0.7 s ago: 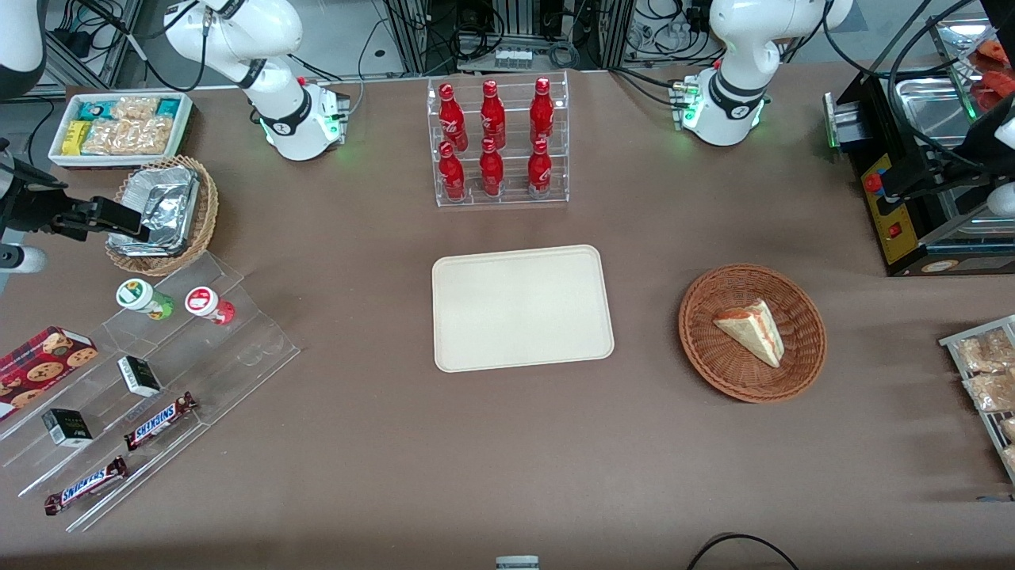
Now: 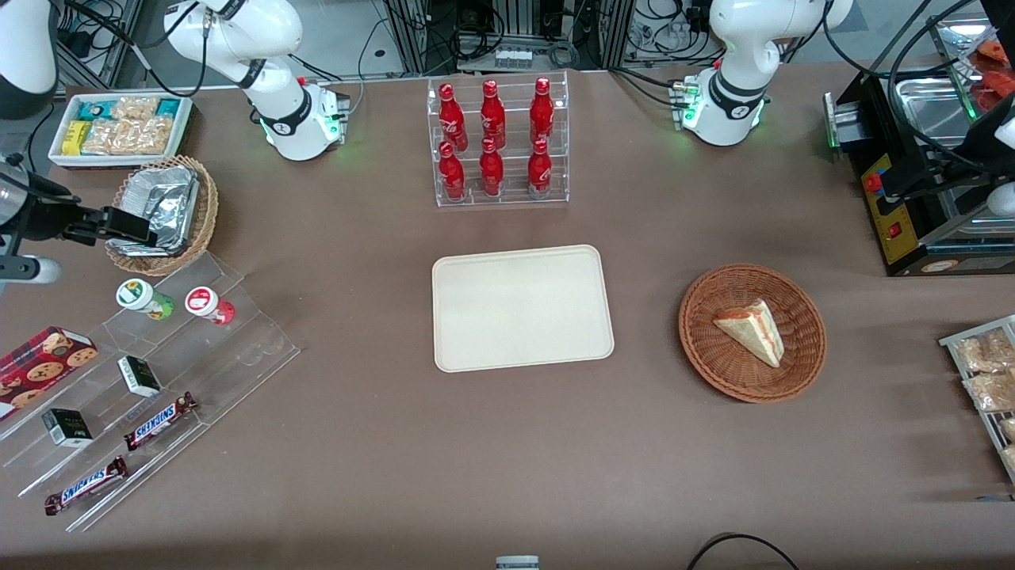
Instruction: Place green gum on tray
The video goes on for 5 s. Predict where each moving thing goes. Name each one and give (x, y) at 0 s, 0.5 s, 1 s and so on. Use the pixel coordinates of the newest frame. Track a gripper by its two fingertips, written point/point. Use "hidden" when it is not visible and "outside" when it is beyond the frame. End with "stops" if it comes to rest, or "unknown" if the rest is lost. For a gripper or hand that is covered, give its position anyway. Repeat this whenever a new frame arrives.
green gum bottle with white lid: (144, 299) (144, 299) (144, 299) (144, 299) (144, 299) (143, 299) (142, 299) (185, 294) (264, 283) (354, 279) hidden
gripper: (99, 241)/(154, 242) (91, 282)/(144, 270) (93, 302)/(142, 277) (105, 304)/(152, 278) (112, 306)/(158, 282) (115, 306)/(160, 282) (128, 305)/(156, 289) (114, 296)/(144, 279) (193, 280)/(225, 266) (331, 274)/(363, 266) (447, 301)/(476, 296)

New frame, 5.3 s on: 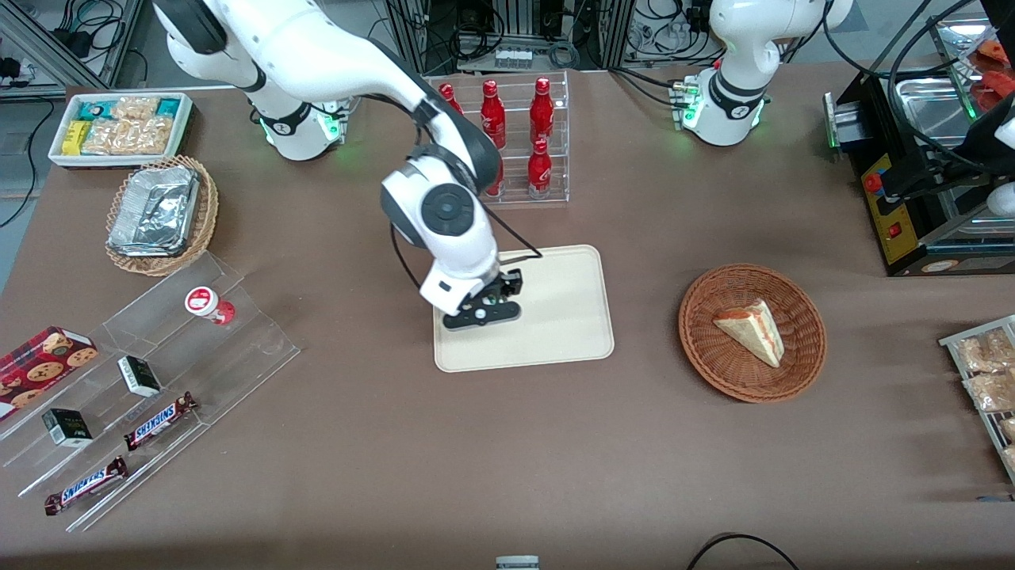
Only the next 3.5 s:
gripper: (477, 306)/(505, 301) (494, 311)/(520, 305) (501, 311)/(526, 305) (500, 306)/(535, 299) (481, 314)/(523, 308) (375, 289)/(426, 291) (236, 256)/(292, 258) (132, 259)/(188, 262)

